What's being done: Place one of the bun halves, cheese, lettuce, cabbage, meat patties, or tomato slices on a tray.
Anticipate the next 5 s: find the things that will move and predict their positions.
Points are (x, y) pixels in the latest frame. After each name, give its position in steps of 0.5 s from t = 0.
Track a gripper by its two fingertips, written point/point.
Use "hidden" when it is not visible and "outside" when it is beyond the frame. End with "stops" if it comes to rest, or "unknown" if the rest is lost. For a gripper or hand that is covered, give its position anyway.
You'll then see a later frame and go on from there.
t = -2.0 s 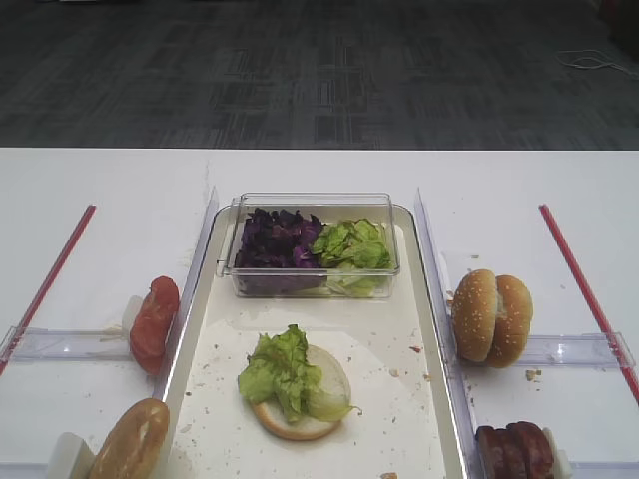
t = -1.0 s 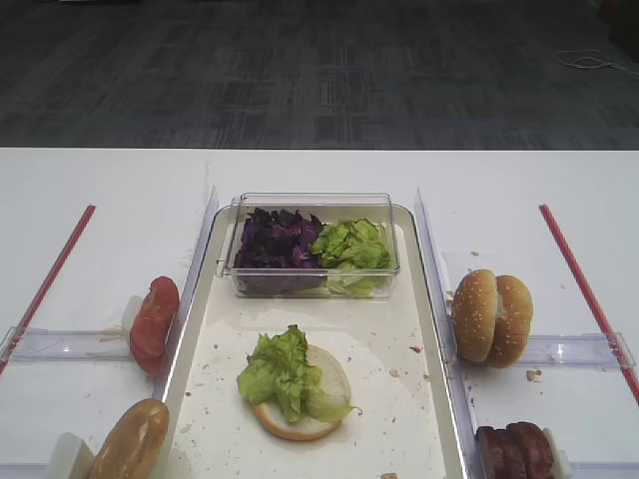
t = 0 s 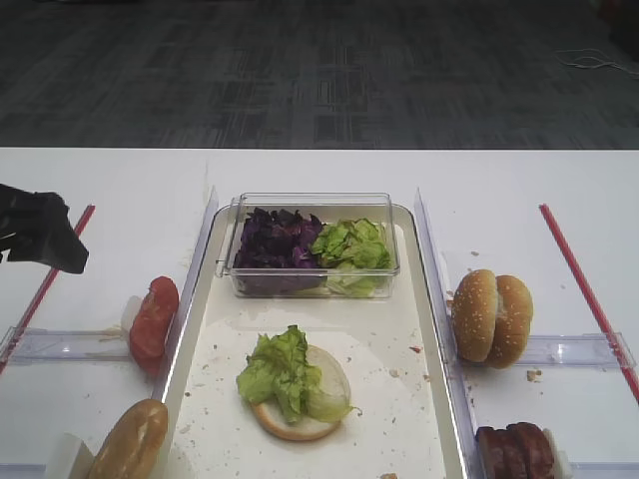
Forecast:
robot's left gripper: (4, 266)/(68, 260) (14, 276)/(77, 269) outside/(63, 274) (75, 291)/(140, 296) (126, 309)/(191, 313) (140, 313)/(192, 317) (140, 310)/(189, 317) (145, 308)/(193, 314) (149, 308)/(195, 314) (160, 304)/(201, 309) (162, 314)/(199, 318)

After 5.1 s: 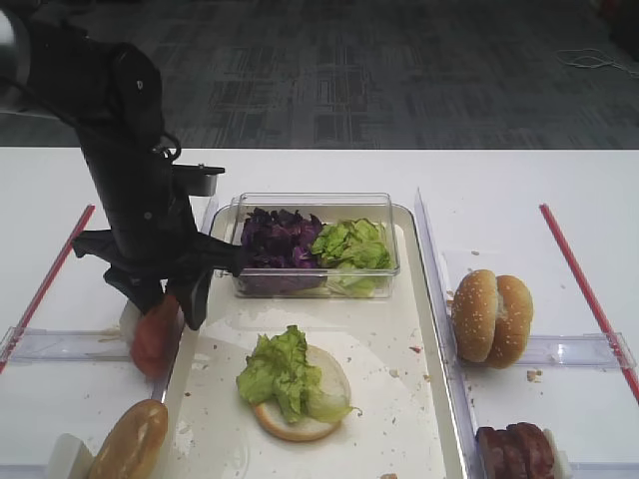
red tomato slice: (161, 324) (160, 325) (159, 324) (161, 303) (164, 261) (185, 235) (235, 211) (268, 214) (288, 269) (300, 310) (298, 328)
robot's left gripper: (163, 317)/(197, 321) (160, 314)/(181, 318) (165, 315)/(167, 315) (165, 302)/(167, 303) (176, 248)/(178, 249) (184, 241)/(186, 241) (250, 203)/(252, 203) (278, 190)/(280, 190) (307, 252)/(308, 251) (326, 310)/(327, 310) (325, 347)/(326, 347)

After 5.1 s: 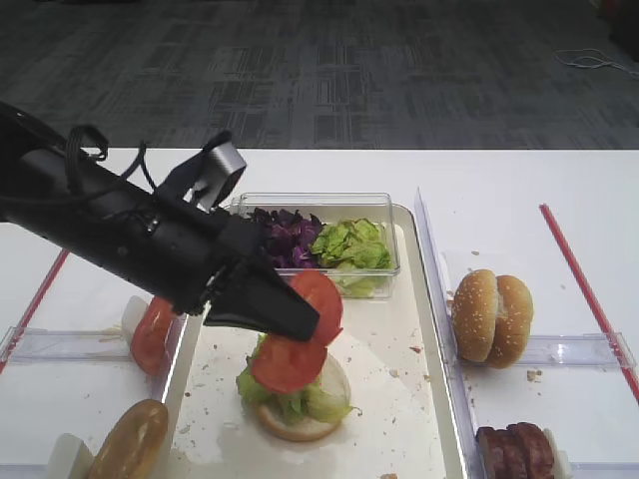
red tomato slice: (298, 332) (290, 326) (295, 347) (298, 362) (299, 371) (298, 371) (296, 374) (289, 381) (283, 379) (276, 377) (272, 377)
bottom bun half: (300, 392) (300, 392) (300, 392) (300, 392) (300, 392) (300, 392) (300, 392) (298, 393) (292, 392) (287, 391) (283, 390)
green lettuce leaf: (290, 376) (290, 376) (290, 376) (290, 377) (290, 378) (290, 378) (289, 379) (285, 382) (278, 381) (272, 380) (267, 379)
robot's left gripper: (313, 332)/(315, 332) (303, 320)/(304, 319) (304, 347)/(305, 346) (308, 357)/(309, 355) (308, 366)/(309, 364) (308, 365)/(309, 364) (304, 368)/(317, 349) (298, 376)/(323, 342) (298, 377)/(323, 340) (290, 373)/(319, 340) (286, 378)/(322, 355)

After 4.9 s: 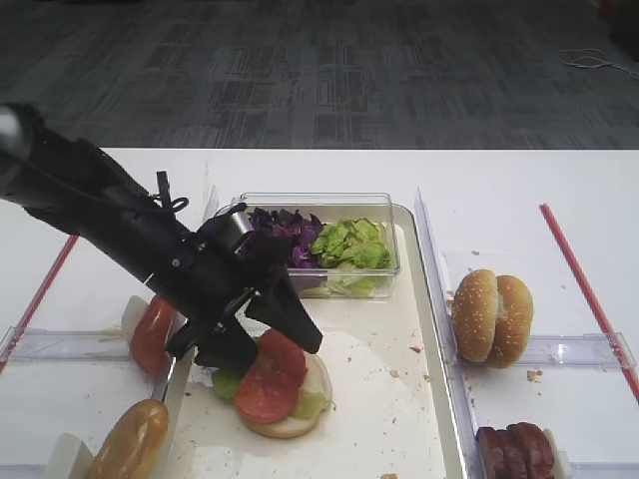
robot's left gripper: (280, 376)/(314, 350) (282, 369)/(319, 361) (253, 315)/(290, 314) (206, 263)/(245, 270) (177, 251)/(233, 268) (150, 239)/(203, 265) (41, 215)/(101, 230) outside/(61, 225) outside/(5, 255) outside outside

